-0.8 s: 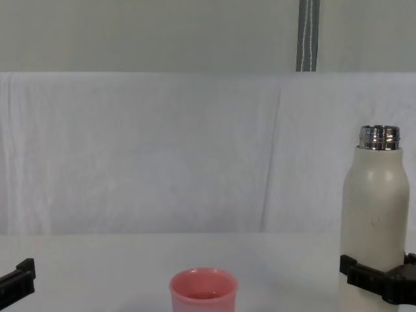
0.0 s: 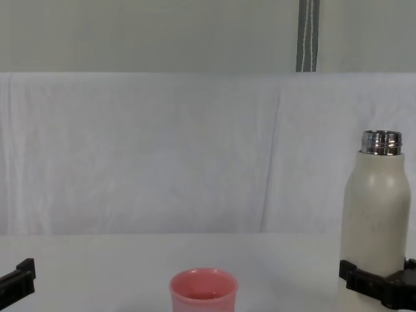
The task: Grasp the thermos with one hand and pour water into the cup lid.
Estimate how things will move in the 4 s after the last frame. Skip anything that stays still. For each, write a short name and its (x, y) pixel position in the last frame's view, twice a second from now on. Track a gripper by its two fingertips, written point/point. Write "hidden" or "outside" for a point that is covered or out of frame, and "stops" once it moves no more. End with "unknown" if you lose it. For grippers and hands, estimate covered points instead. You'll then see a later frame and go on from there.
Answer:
right gripper: (343, 268)/(398, 261) (343, 268)/(399, 261) (348, 275)/(404, 269) (353, 273)/(408, 267) (358, 267)/(412, 259) (360, 261)/(415, 252) (354, 262)/(412, 252) (348, 265)/(407, 253) (344, 266)/(404, 254)

